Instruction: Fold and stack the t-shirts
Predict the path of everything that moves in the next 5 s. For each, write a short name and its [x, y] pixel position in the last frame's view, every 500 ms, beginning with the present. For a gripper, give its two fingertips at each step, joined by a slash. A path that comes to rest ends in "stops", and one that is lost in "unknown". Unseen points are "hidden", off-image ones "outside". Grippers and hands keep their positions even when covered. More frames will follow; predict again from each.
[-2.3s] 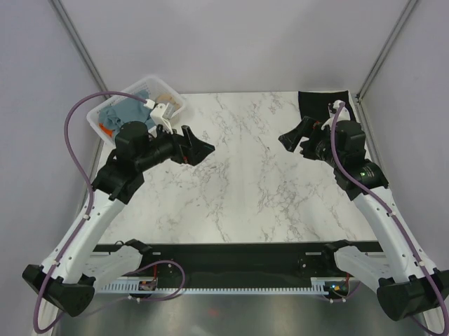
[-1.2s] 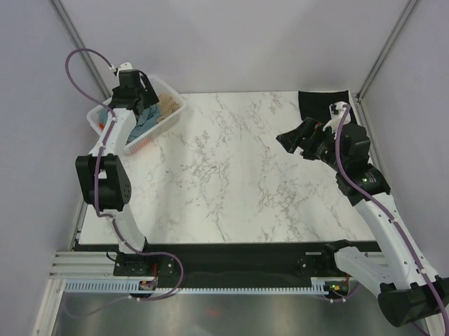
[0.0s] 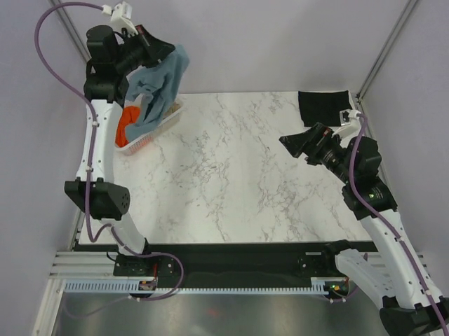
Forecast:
blue-grey t-shirt: [154, 92] [184, 133] [185, 131] [185, 131] [181, 128] [214, 117] [287, 151] [292, 182] [292, 182] [297, 168] [306, 141]
robot's left gripper: [174, 47]/[174, 47] [214, 150]/[221, 156] [194, 154]/[208, 152] [166, 151]/[179, 144] [172, 164]/[182, 158] [172, 146]/[181, 142] [180, 168]/[188, 165] [207, 187]/[218, 185] [254, 166]/[266, 164] [277, 179]/[281, 178] [276, 137]/[276, 137]
robot's right gripper: [281, 138]/[296, 143] [282, 153]/[297, 159] [275, 164]/[290, 172] [223, 148]/[238, 154] [216, 142]/[219, 143] [238, 76]/[238, 76] [284, 158]/[284, 158] [269, 179]/[283, 180] [312, 168]/[325, 175] [318, 169]/[329, 176] [337, 132]/[337, 132]

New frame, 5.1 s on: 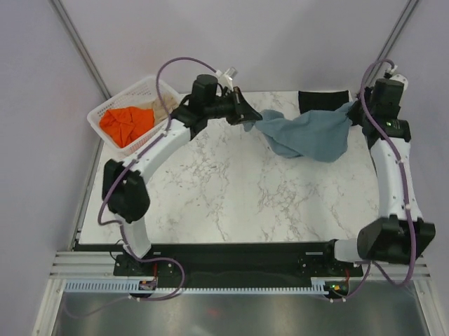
blue-grey t-shirt: [309, 133] [282, 179] [289, 185] [287, 185] [284, 182] [280, 174] [273, 172] [276, 175] [291, 184] [303, 181] [298, 178]
robot's left gripper: [263, 119]/[263, 119] [225, 204]/[227, 203] [224, 191]/[232, 189] [214, 181]/[224, 178] [209, 185]/[221, 181] [219, 162]/[219, 162] [203, 179]/[205, 178] [198, 181]/[209, 178] [201, 184]/[214, 181] [206, 182]/[219, 179] [227, 187]/[227, 187]
robot's right gripper: [351, 110]/[351, 110] [322, 197]/[322, 197] [329, 162]/[339, 172] [321, 145]/[334, 153] [321, 151]/[322, 151] [323, 111]/[323, 111] [340, 143]/[340, 143] [331, 173]/[331, 173] [344, 141]/[344, 141] [303, 125]/[303, 125] [281, 122]/[281, 122]

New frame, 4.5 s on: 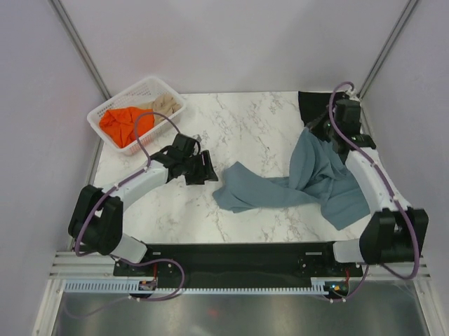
blue-grey t-shirt: [303, 181] [298, 178] [293, 174] [292, 174] [292, 174] [290, 173] [286, 171] [281, 167] [277, 157] stops
robot's left gripper: [205, 182]/[217, 179] [227, 188]/[227, 188] [211, 186]/[211, 186] [200, 193]/[210, 190] [228, 175]/[238, 174] [237, 195]/[247, 195] [230, 184]/[239, 181] [226, 177]/[234, 173] [222, 170]/[231, 165] [218, 161]/[228, 156] [219, 164]/[228, 159]
robot's right gripper: [308, 125]/[308, 125] [281, 123]/[281, 123] [276, 111]/[276, 111] [262, 105]/[270, 109] [296, 118]/[311, 129] [336, 185]/[348, 202] [339, 201]/[348, 214] [334, 199]/[341, 211] [335, 174]/[341, 184] [335, 173]/[343, 185] [337, 191]/[343, 202]

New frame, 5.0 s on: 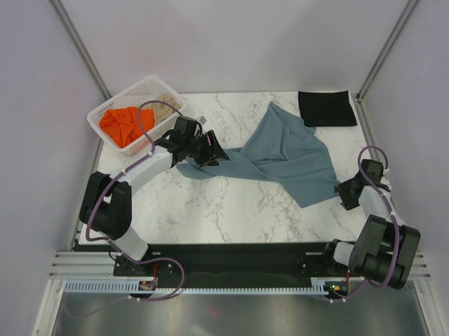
blue-grey t-shirt: [276, 156] [276, 155] [277, 155] [277, 156] [276, 157] [276, 158] [274, 152] [274, 166] [270, 167] stops
robot's left gripper: [219, 163]/[228, 158] [217, 160]/[227, 155] [215, 166]/[226, 162] [219, 167]/[230, 165] [221, 154]/[234, 152] [227, 158]/[233, 157] [218, 159]/[218, 159] [200, 204]/[213, 201] [211, 154]/[222, 152] [214, 158]/[214, 158] [193, 165]/[193, 165]
robot's right gripper: [336, 192]/[341, 202] [337, 181]/[340, 188] [345, 188]/[345, 188] [346, 191]/[346, 191] [342, 198]/[342, 198] [338, 198]/[338, 198] [342, 195]/[342, 195] [343, 194]/[343, 194] [339, 191]/[339, 191] stops

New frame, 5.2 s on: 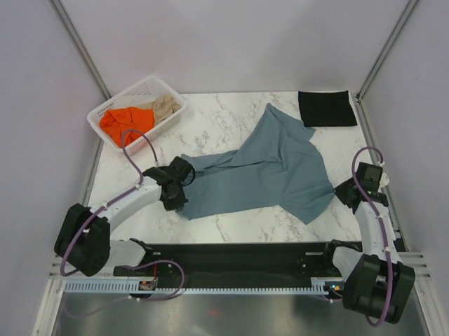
blue-grey t-shirt: [266, 170] [262, 157] [262, 144] [277, 146] [283, 188] [279, 146] [293, 93] [286, 152] [267, 207] [255, 177] [243, 151]
robot's left gripper: [179, 208]/[179, 208] [180, 180]/[180, 180] [176, 109]/[176, 109] [151, 105]/[151, 105] [157, 95]/[157, 95] [197, 67]/[197, 67] [155, 58]/[155, 58] [110, 110]/[110, 110] [126, 76]/[126, 76] [169, 100]/[169, 100] [166, 87]/[166, 87]
robot's right gripper: [336, 192]/[336, 192] [331, 190]/[331, 190] [367, 121]/[367, 121] [429, 119]/[429, 119] [422, 107]/[422, 107] [369, 52]/[369, 52] [426, 44]/[426, 44] outside outside [315, 79]/[315, 79] [303, 61]/[303, 61]

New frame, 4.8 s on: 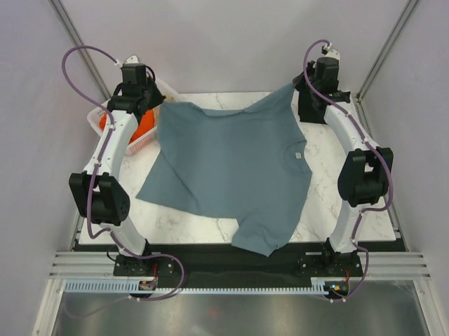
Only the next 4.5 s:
blue-grey t-shirt: [236, 164] [256, 125] [261, 187] [256, 201] [236, 188] [230, 159] [230, 161] [230, 168] stops
robot's left gripper: [162, 97]/[162, 97] [146, 67]/[146, 67] [80, 111]/[80, 111] [96, 63]/[96, 63] [161, 99]/[161, 99] [162, 102]/[162, 102] [157, 104]/[157, 104] [149, 117]/[149, 117] [141, 127]/[143, 127] [140, 123]/[157, 118]
robot's right gripper: [296, 79]/[296, 79] [365, 29]/[365, 29] outside [428, 14]/[428, 14] [282, 83]/[282, 83] [275, 99]/[275, 99] [294, 100]/[294, 100] [300, 134]/[300, 134] [302, 156]/[304, 158] [296, 177]/[303, 184]

